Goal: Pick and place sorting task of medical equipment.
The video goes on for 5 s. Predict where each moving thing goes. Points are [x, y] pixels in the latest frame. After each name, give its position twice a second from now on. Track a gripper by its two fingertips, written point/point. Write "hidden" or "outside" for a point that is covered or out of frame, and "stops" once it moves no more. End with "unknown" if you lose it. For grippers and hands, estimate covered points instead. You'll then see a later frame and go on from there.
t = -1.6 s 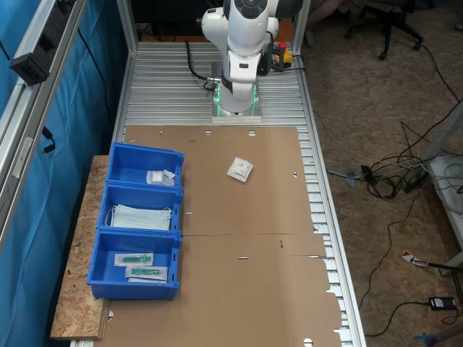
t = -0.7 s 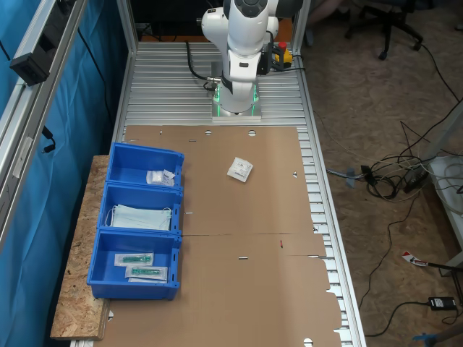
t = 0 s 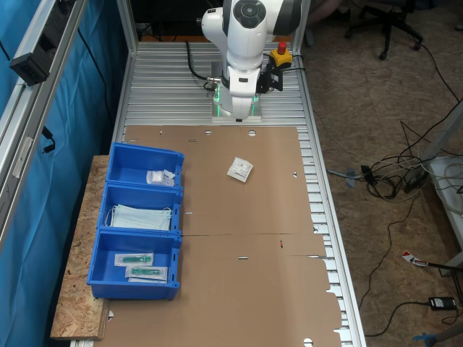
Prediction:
gripper: [239, 119]/[240, 97] [240, 155]/[242, 135] [236, 173]/[241, 154] [229, 177]/[241, 162] [227, 172]/[241, 158] [233, 172]/[245, 157] [235, 173]/[248, 159] [235, 174]/[247, 160] [231, 174]/[244, 160] stops

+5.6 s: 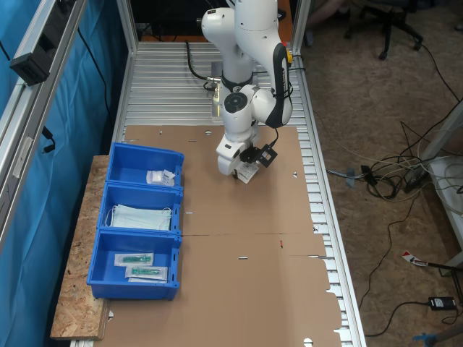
small white medical packet: [246, 171] [247, 171] [247, 172] [247, 172] [248, 169] [249, 166] [252, 162] [261, 152] [228, 140] [184, 135] [166, 148]
gripper: [236, 178]/[249, 163] [237, 178]/[250, 163] [238, 179]/[250, 164] [238, 179]/[250, 164] [240, 176]/[248, 166] [243, 172]/[245, 170] [247, 171]/[249, 169] [255, 161]/[256, 158] [221, 150]/[222, 148] [169, 140]/[170, 137] [155, 157]/[156, 154]

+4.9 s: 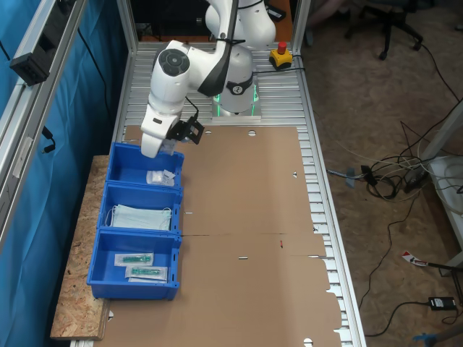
small white medical packet: [166, 145] [167, 161] [167, 165] [166, 165] [165, 164] [164, 163] [158, 168] [150, 174] [145, 177] stops
gripper: [155, 152]/[157, 149] [157, 168]/[158, 165] [157, 171]/[158, 168] [156, 171]/[157, 169] [156, 169]/[157, 167] [154, 169]/[156, 166] [155, 169]/[156, 166] [152, 176]/[159, 159] [166, 175]/[171, 154] [194, 163]/[195, 142] [221, 148]/[221, 127]

